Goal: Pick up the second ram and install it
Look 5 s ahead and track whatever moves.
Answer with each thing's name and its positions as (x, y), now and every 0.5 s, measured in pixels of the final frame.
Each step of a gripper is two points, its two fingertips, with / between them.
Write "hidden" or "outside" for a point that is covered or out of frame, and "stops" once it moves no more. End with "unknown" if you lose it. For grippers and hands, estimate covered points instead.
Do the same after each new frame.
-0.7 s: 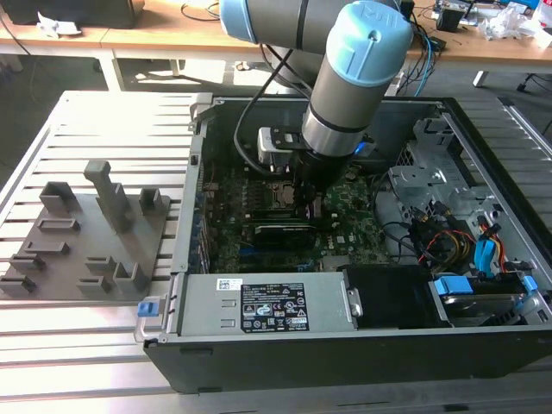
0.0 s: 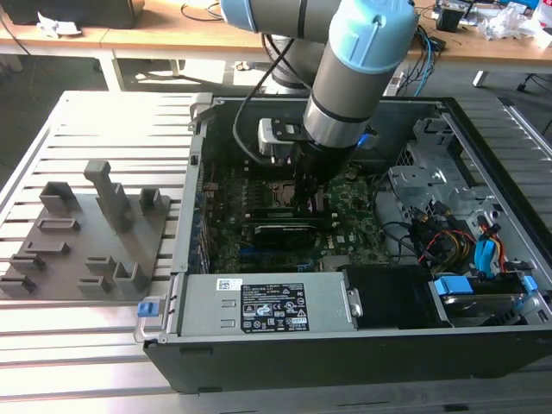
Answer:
gripper: (285, 215)/(286, 224) (286, 196)/(286, 197) (292, 197)/(292, 197) (299, 199)/(299, 199) (299, 201)/(299, 201) (299, 201)/(299, 201) (319, 207)/(319, 207) (316, 212)/(316, 213) (316, 208)/(316, 209) (285, 210)/(285, 210) (254, 211)/(254, 212)

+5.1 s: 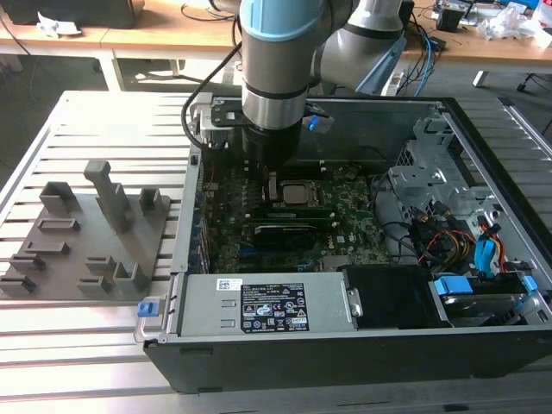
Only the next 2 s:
gripper: (253, 212)/(253, 212) (252, 215)/(252, 215) (252, 216)/(252, 216) (256, 215)/(256, 215) (280, 214)/(280, 214)

